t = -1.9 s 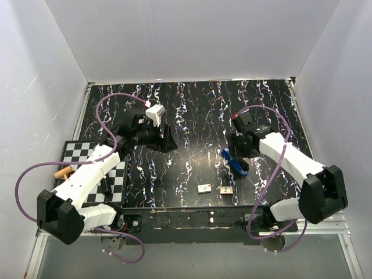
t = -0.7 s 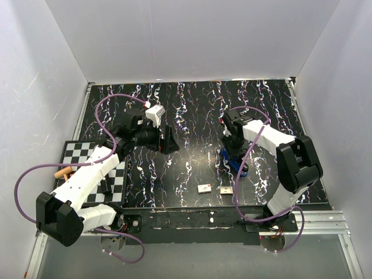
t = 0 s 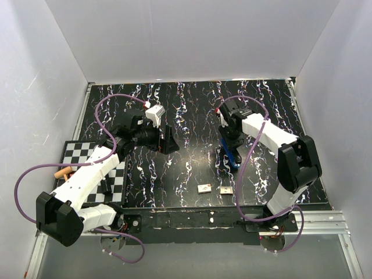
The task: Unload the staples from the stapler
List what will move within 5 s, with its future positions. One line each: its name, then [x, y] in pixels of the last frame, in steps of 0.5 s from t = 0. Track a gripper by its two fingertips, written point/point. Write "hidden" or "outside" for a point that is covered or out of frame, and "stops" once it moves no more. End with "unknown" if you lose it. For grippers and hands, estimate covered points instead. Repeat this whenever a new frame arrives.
blue and black stapler: [231, 153] [219, 145] [203, 147] [193, 151] stops
robot's left gripper: [164, 142]/[179, 148] [163, 142]/[178, 147] [162, 141]/[177, 147] [162, 137]/[177, 145] [163, 136]/[177, 145] [162, 137]/[177, 145] [162, 132]/[177, 143] [180, 123]/[192, 137] [191, 130]/[200, 146] [196, 132]/[203, 149] [196, 138]/[201, 153]
robot's right gripper: [229, 150]/[233, 149] [216, 143]/[218, 139] [203, 146]/[203, 142] [192, 150]/[192, 146] [191, 153]/[190, 146] [196, 146]/[197, 134] [208, 136]/[221, 122] [217, 146]/[234, 138] [220, 158]/[237, 151] [217, 165]/[233, 157] [216, 165]/[231, 157]

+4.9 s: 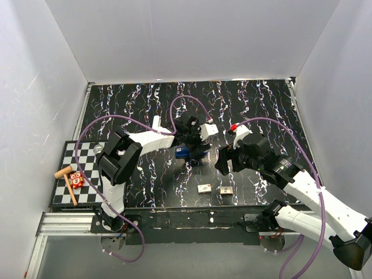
blue and black stapler: [192, 152] [192, 152] [191, 150] [195, 147] [195, 154] [189, 165] [187, 168] [185, 170] [184, 171] [181, 174] [178, 173]
robot's left gripper: [196, 137]/[201, 153] [197, 140]/[200, 151] [197, 144]/[198, 149] [201, 138]/[203, 142] [200, 148]/[201, 154] [194, 161]/[194, 167] [191, 165]/[190, 171] [191, 164]/[191, 169] [190, 166]/[190, 171] [188, 166]/[188, 172] [186, 165]/[186, 171]
robot's right gripper: [216, 165]/[231, 157] [215, 167]/[229, 159] [215, 167]/[229, 160] [218, 160]/[232, 153] [218, 155]/[228, 146] [209, 161]/[213, 148] [197, 166]/[200, 154] [193, 167]/[195, 157] [194, 165]/[194, 165] [192, 167]/[192, 167] [195, 179]/[195, 179]

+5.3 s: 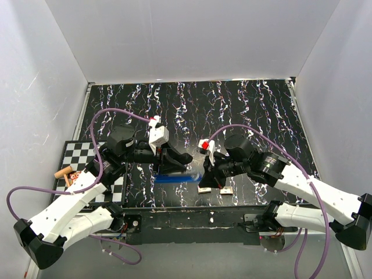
blue and black stapler: [176, 171] [181, 166] [181, 158] [179, 151] [178, 149] [178, 150] [176, 150] [174, 147] [172, 144] stops
robot's left gripper: [187, 161]/[187, 167] [187, 158]/[188, 164] [186, 149]/[188, 154] [182, 139]/[185, 143] [181, 137]/[185, 141] [180, 135]/[184, 139] [178, 133]/[182, 136] [176, 126]/[181, 129] [176, 122]/[181, 124] [176, 114]/[181, 115] [179, 113]/[184, 114]
robot's right gripper: [198, 185]/[198, 185] [203, 178]/[203, 178] [206, 159]/[206, 159] [195, 135]/[195, 135] [189, 127]/[189, 127] [184, 132]/[184, 132] [186, 140]/[186, 140] [185, 142]/[185, 142] [181, 145]/[181, 145] [177, 152]/[177, 152] [175, 153]/[175, 153]

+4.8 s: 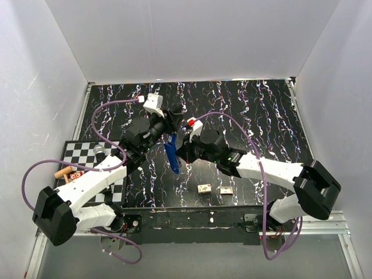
blue and black stapler: [173, 143] [172, 143] [171, 143] [170, 142] [169, 141] [166, 142] [163, 143] [161, 143] [162, 140] [168, 136] [172, 143]
robot's left gripper: [178, 112]/[183, 113] [180, 112]/[185, 113] [179, 111]/[184, 112] [174, 112]/[179, 113] [169, 114]/[174, 116] [167, 115]/[172, 117] [164, 115]/[169, 117] [160, 117]/[165, 119] [160, 120]/[165, 122] [167, 126]/[172, 128] [174, 132]/[178, 135]
robot's right gripper: [175, 152]/[175, 152] [172, 153]/[172, 153] [171, 153]/[171, 153] [177, 151]/[177, 151] [192, 145]/[192, 145] [192, 162]/[192, 162] [179, 171]/[179, 171] [179, 162]/[179, 162] [180, 154]/[180, 154] [184, 147]/[184, 147] [190, 144]/[190, 144]

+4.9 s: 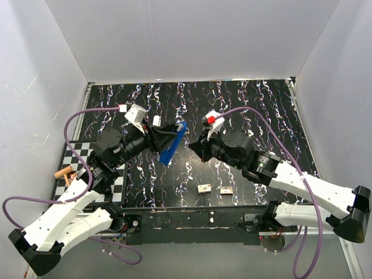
blue and black stapler: [171, 141] [175, 152] [180, 162] [186, 170] [189, 173] [194, 168] [199, 133] [187, 118] [180, 117] [176, 122] [174, 125]
robot's left gripper: [173, 130]/[177, 133] [180, 142]/[182, 147] [188, 156]/[188, 162] [192, 165]/[190, 171] [193, 170]/[191, 176] [196, 162]/[195, 168] [198, 129]/[201, 133] [187, 114]/[192, 115] [178, 108]/[182, 109] [174, 115]/[178, 116] [171, 113]/[180, 115]
robot's right gripper: [189, 144]/[189, 144] [193, 151]/[193, 151] [196, 163]/[196, 163] [191, 167]/[191, 167] [194, 171]/[194, 171] [201, 164]/[201, 164] [212, 158]/[212, 158] [213, 161]/[213, 161] [210, 162]/[210, 162] [207, 163]/[207, 163] [207, 164]/[207, 164]

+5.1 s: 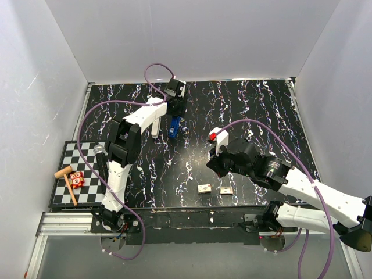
small cardboard staple tray: [226, 190] [226, 190] [226, 190] [226, 190] [226, 190] hidden hidden hidden hidden hidden [212, 170]
robot's left gripper: [171, 113]/[180, 115] [171, 102]/[182, 104] [169, 122]/[180, 125] [163, 134]/[174, 140] [165, 141]/[175, 147] stops
robot's right gripper: [207, 164]/[207, 164] [207, 168]/[210, 165] [209, 174]/[215, 169] [220, 181]/[227, 177] [228, 198]/[239, 194] [223, 200]/[235, 196] [224, 197]/[236, 194] [223, 198]/[235, 195] [222, 197]/[233, 193] [217, 190]/[228, 185] [207, 171]/[217, 165]

